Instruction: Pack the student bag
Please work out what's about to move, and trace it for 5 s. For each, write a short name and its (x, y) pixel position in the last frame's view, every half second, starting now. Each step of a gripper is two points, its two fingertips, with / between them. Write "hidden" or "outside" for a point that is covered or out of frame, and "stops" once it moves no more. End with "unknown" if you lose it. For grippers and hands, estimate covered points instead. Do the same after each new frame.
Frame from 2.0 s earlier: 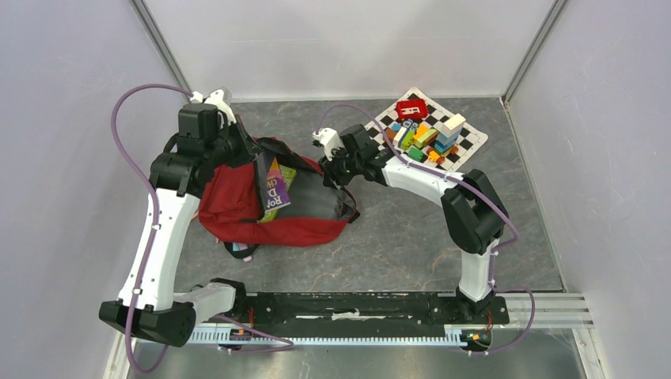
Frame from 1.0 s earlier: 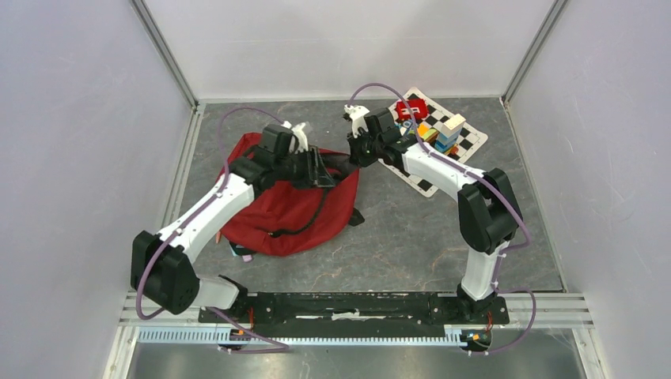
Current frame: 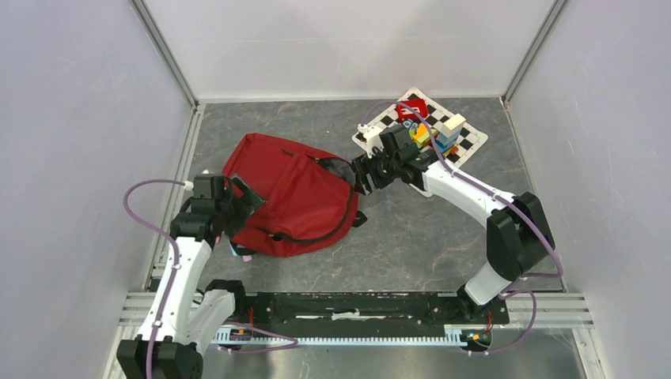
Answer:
red backpack: (289, 196) (290, 194) (296, 187) (300, 178) stops
robot's left gripper: (246, 222)/(265, 201) (255, 217)/(266, 201) (266, 191)/(266, 191) (273, 175)/(273, 175) (272, 175)/(272, 175) (260, 180)/(267, 175) (260, 177)/(261, 177) stops
robot's right gripper: (355, 189)/(372, 179) (353, 187)/(361, 183) (366, 169)/(366, 169) (364, 157)/(378, 148) (287, 185)/(293, 170) (271, 210)/(274, 197) (270, 209)/(272, 197) (271, 207)/(272, 195) (276, 193)/(276, 192) (287, 205)/(287, 205) (303, 217)/(303, 215)

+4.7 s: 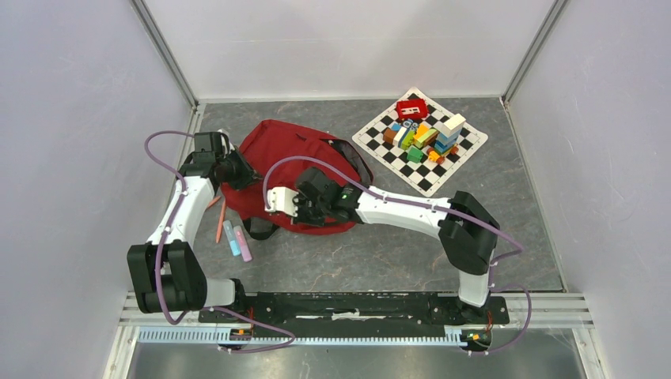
robot's left gripper: (261, 177)/(261, 177) (261, 177)/(261, 177) (264, 176)/(264, 176) (263, 179)/(263, 179) (265, 180)/(265, 180) (266, 181)/(266, 181) (264, 180)/(264, 180) (263, 166)/(263, 166) (249, 166)/(267, 152) (285, 198)/(302, 180) (293, 203)/(306, 189)
robot's right gripper: (301, 217)/(301, 217) (298, 217)/(298, 208) (275, 210)/(274, 197) (277, 208)/(275, 196) (278, 214)/(276, 202) (280, 207)/(279, 206) (293, 215)/(293, 215) (319, 227)/(319, 227) (317, 214)/(317, 214) stops

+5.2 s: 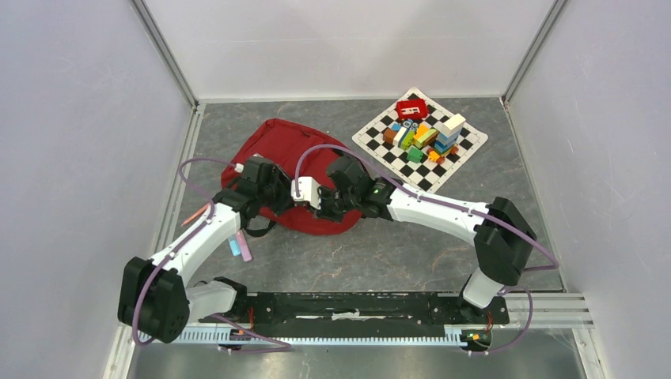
robot's left gripper: (294, 203)/(305, 192) (296, 198)/(296, 198) (291, 203)/(291, 203) (285, 193)/(305, 190) (323, 189)/(342, 201) (331, 192)/(348, 207) (342, 203)/(342, 203) (340, 212)/(340, 212) (330, 218)/(330, 218) (334, 204)/(358, 214) (352, 195)/(369, 201)
robot's right gripper: (313, 216)/(313, 216) (334, 211)/(334, 211) (346, 192)/(346, 192) (351, 197)/(351, 197) (352, 197)/(352, 197) (351, 195)/(351, 195) (357, 189)/(357, 189) (360, 175)/(360, 175) (362, 164)/(362, 164) stops

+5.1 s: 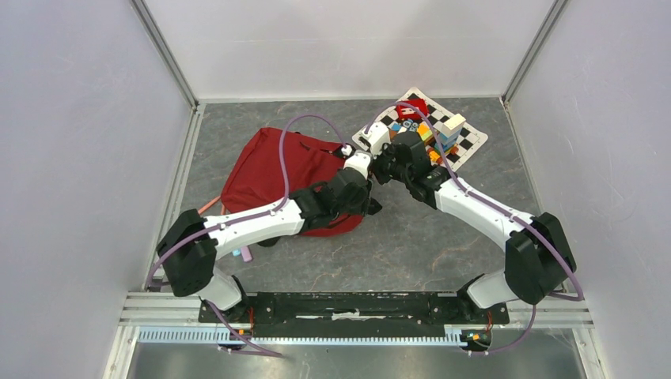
robot's left gripper: (354, 195)/(369, 200) (362, 203)/(362, 203) (347, 223)/(347, 223) (330, 227)/(338, 233) (337, 201)/(359, 207) (352, 193)/(352, 193) (348, 211)/(348, 211) (335, 228)/(343, 234) (335, 202)/(360, 206) (352, 185)/(358, 186) (352, 194)/(352, 194)
robot's right gripper: (367, 166)/(367, 166) (368, 165)/(368, 165) (350, 156)/(350, 156) (342, 156)/(342, 156) (349, 152)/(349, 152) (351, 151)/(351, 151) (345, 161)/(345, 161) (338, 166)/(338, 166) (339, 155)/(339, 155) stops

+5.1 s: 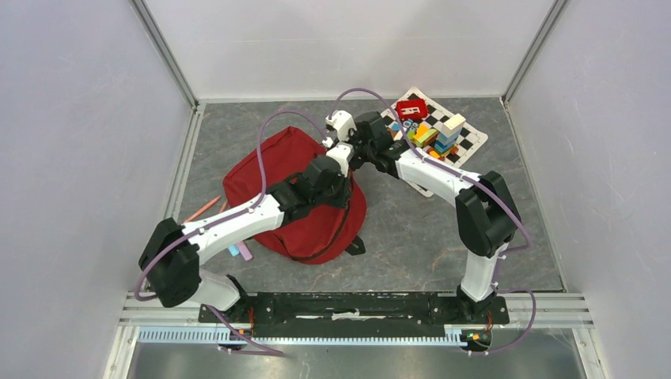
red backpack: (297, 196) (299, 199) (306, 196) (307, 196) (308, 197) stops
robot's left gripper: (352, 196)/(352, 196) (362, 213)/(362, 213) (404, 221)/(405, 222) (373, 182)/(397, 199) (311, 154)/(338, 157) (321, 146)/(337, 145) (320, 148)/(334, 146) (329, 153)/(332, 152) (328, 159)/(328, 159) (318, 168)/(318, 168) (294, 187)/(294, 187)
robot's right gripper: (342, 157)/(342, 157) (344, 157)/(344, 157) (348, 143)/(352, 139) (364, 135)/(382, 122) (371, 156)/(389, 147) (368, 170)/(383, 163) (365, 171)/(379, 165) (365, 171)/(379, 164) (354, 165)/(368, 158) (352, 160)/(352, 160) (356, 158)/(356, 158)

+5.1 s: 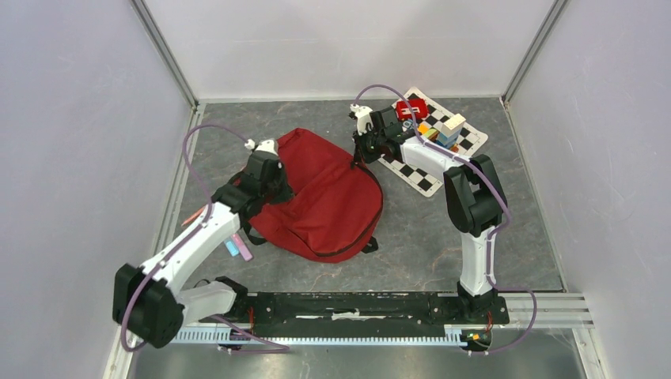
red backpack: (313, 197) (314, 197) (313, 196) (313, 196) (322, 197) stops
robot's left gripper: (290, 190)/(290, 190) (275, 210)/(275, 210) (273, 202)/(300, 199) (300, 194)/(315, 196) (353, 204)/(361, 208) (324, 186)/(352, 193) (298, 189)/(327, 186) (305, 177)/(334, 173) (307, 176)/(336, 175) (303, 177)/(316, 177) (294, 170)/(295, 170)
robot's right gripper: (357, 158)/(357, 158) (356, 159)/(356, 159) (371, 168)/(389, 161) (373, 197)/(379, 196) (374, 150)/(375, 150) (367, 148)/(383, 140) (336, 174)/(349, 166) (348, 184)/(348, 184) stops

